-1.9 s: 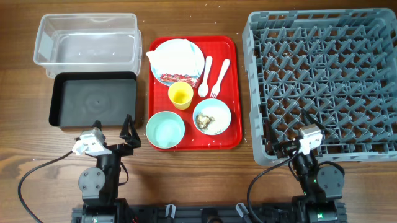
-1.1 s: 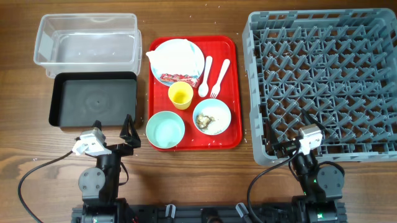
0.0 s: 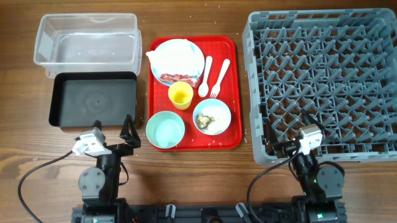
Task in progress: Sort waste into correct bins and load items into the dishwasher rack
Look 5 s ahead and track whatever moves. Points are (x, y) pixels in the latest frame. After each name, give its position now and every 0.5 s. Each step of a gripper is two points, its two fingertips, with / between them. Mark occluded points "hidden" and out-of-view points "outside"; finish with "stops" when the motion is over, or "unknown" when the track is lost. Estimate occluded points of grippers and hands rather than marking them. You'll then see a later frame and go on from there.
white napkin: (173, 57) (173, 57) (173, 57) (174, 58) (176, 60) (165, 60) (131, 53) (99, 48) (94, 48) stops
red wrapper: (180, 79) (180, 79) (180, 79) (180, 79) (179, 79) (178, 78) (180, 79) (182, 79) (182, 79) (184, 78) (191, 74)
robot's left gripper: (99, 121)/(128, 116) (99, 121)/(128, 116) (103, 115)/(134, 115) (133, 42)/(166, 44) (174, 56)/(199, 62) (183, 61)/(183, 61) (179, 41)/(179, 41) (94, 26)/(122, 21) (181, 64)/(202, 76) (178, 74)/(188, 80) (187, 63)/(187, 63)
robot's right gripper: (268, 121)/(301, 110) (268, 121)/(301, 110) (269, 118)/(304, 106) (268, 79)/(302, 68) (257, 90)/(286, 81) (257, 90)/(286, 83) stops

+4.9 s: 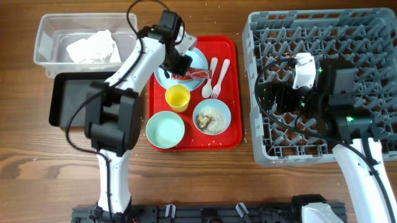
red wrapper: (191, 74) (189, 74) (156, 43) (115, 20) (113, 52) (115, 50) hidden hidden hidden hidden hidden
yellow cup: (177, 98) (177, 98) (177, 98) (177, 98) (179, 99) (181, 99) (192, 87) (208, 72) (224, 68) (246, 78) (283, 130)
robot's left gripper: (184, 69)/(184, 69) (184, 62)/(194, 74) (190, 72)/(190, 72) (110, 23)/(115, 24) (135, 43)/(161, 42) (166, 91)/(177, 90) (178, 97)/(178, 97) (199, 70)/(199, 70) (199, 70)/(199, 66) (188, 74)/(194, 72) (170, 76)/(182, 76)
robot's right gripper: (257, 88)/(286, 85) (257, 89)/(286, 85) (257, 89)/(286, 85) (257, 88)/(286, 84) (257, 87)/(286, 84) (257, 85)/(285, 83) (253, 82)/(280, 80) (212, 80)/(220, 64) (205, 75)/(209, 62) (253, 84)/(268, 85) (281, 133)/(301, 141)

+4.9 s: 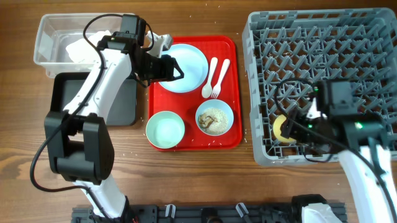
yellow cup: (284, 128) (276, 139) stops
light blue bowl: (215, 117) (215, 117) (215, 117) (215, 117) (215, 116) (214, 112) (205, 108) (169, 96) (134, 84) (113, 77) (112, 76)
rice and food scraps: (213, 121) (213, 121) (213, 121) (213, 121) (214, 120) (214, 117) (204, 114) (167, 110) (131, 106) (109, 103) (109, 103)
robot's left gripper: (172, 76)/(183, 76) (169, 76)/(183, 76) (195, 97)/(209, 101) (215, 104)/(226, 109) (232, 118)/(235, 119) (230, 118)/(234, 119) (226, 111)/(226, 111) (145, 69)/(145, 69) (110, 78)/(110, 78) (105, 67)/(105, 66) (102, 65)/(102, 65)
robot's right gripper: (283, 128)/(304, 136) (269, 122)/(298, 134) (267, 85)/(297, 93) (267, 84)/(297, 93) (266, 85)/(297, 92) (266, 81)/(297, 88) (285, 69)/(316, 80) stops

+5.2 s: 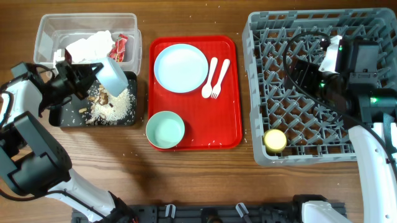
light blue bowl: (112, 76) (131, 73) (190, 101) (205, 109) (208, 112) (208, 112) (225, 72) (264, 39) (286, 25) (270, 50) (266, 52)
robot's left gripper: (102, 66)/(102, 66) (130, 63)/(130, 63) (213, 103)/(213, 103) (214, 115)/(221, 118) (165, 85)/(180, 82) (134, 81)/(148, 73) (130, 83)/(153, 70) (130, 83)/(153, 70) (130, 83)/(153, 70) (130, 83)/(153, 70) (128, 80)/(151, 67)
robot's right gripper: (285, 70)/(317, 79) (286, 69)/(317, 78) (286, 69)/(317, 78) (285, 70)/(317, 78) (221, 76)/(248, 75) (214, 105)/(230, 101) (245, 70)/(246, 70) outside/(314, 0) (298, 19)/(298, 19) (260, 35)/(278, 21) (236, 34)/(266, 20)

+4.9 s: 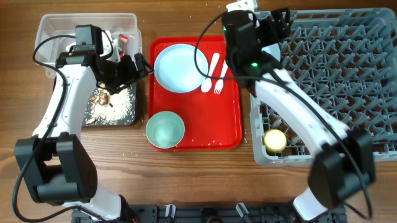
yellow cup: (275, 141) (275, 141) (275, 141) (275, 141) (275, 141) (275, 141) (272, 138) (268, 135) stops
mint green bowl: (165, 129) (165, 129) (172, 117) (181, 101) (261, 77) (303, 67) hidden hidden (270, 87) stops
robot's left gripper: (130, 83)/(153, 70) (78, 59)/(104, 43) (76, 61)/(102, 45) stops
robot's right gripper: (258, 21)/(286, 9) (175, 81)/(196, 77) (176, 121)/(184, 121) (181, 118)/(181, 118) (318, 71)/(318, 71) (311, 70)/(311, 70) (290, 76)/(293, 74) (222, 66)/(255, 55) (191, 72)/(210, 75) (191, 71)/(204, 75) (201, 63)/(215, 66)

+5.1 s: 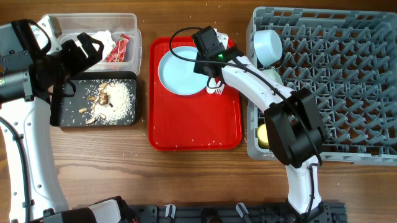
light blue plate: (185, 71) (184, 71) (175, 69) (228, 12) hidden (304, 37) (305, 36) stops
white plastic spoon: (213, 74) (213, 74) (213, 74) (213, 74) (213, 74) (213, 74) (213, 74) (213, 74) (210, 72) hidden (300, 104)
robot's right gripper: (201, 63)/(216, 66) (202, 69)/(212, 72) (199, 77)/(200, 77) (330, 12)/(330, 12) (346, 23)/(347, 23) (296, 37)/(330, 31) (216, 29)/(240, 31) (202, 74)/(216, 77) (207, 75)/(208, 75) (263, 56)/(264, 56) (297, 96)/(317, 96)

